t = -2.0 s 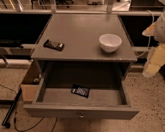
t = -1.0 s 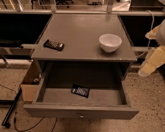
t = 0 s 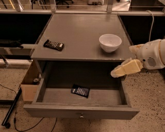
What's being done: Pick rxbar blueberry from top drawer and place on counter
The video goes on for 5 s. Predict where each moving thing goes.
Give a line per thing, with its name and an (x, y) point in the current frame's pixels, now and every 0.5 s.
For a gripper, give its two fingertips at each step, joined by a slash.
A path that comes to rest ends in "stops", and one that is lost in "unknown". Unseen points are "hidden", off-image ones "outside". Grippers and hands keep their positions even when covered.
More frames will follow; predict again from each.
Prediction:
robot gripper: (112, 75)/(130, 48) (109, 78)/(127, 52) (107, 85)/(124, 59) (102, 92)/(118, 67) (96, 95)/(112, 72) (92, 96)/(107, 74) (85, 98)/(98, 76) (82, 99)/(94, 79) (79, 101)/(89, 82) (78, 101)/(88, 83) (78, 98)/(87, 84)

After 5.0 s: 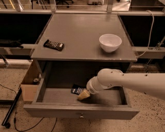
blue RXBAR snack bar: (80, 91) (82, 89) (82, 88) (84, 88) (88, 87) (88, 79) (87, 69) (82, 53) (75, 43) (71, 39) (71, 38)
robot gripper: (78, 98)/(87, 84) (81, 93)/(85, 85) (81, 92)/(85, 85) (83, 92)/(88, 85) (87, 91)/(92, 82) (88, 83)/(93, 74) (86, 74)/(91, 63) (81, 58)/(86, 48) (74, 47)/(78, 38) (70, 43)/(74, 35) (71, 42)/(74, 35)

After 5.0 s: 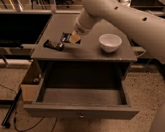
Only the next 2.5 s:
blue RXBAR snack bar: (71, 38) (75, 41) (76, 42) (76, 42) (77, 45) (78, 47)
robot gripper: (71, 42)/(74, 35) (75, 45)/(78, 37) (76, 46)/(79, 38) (76, 46)/(80, 39) (75, 49)/(81, 37) (74, 53)/(83, 36)

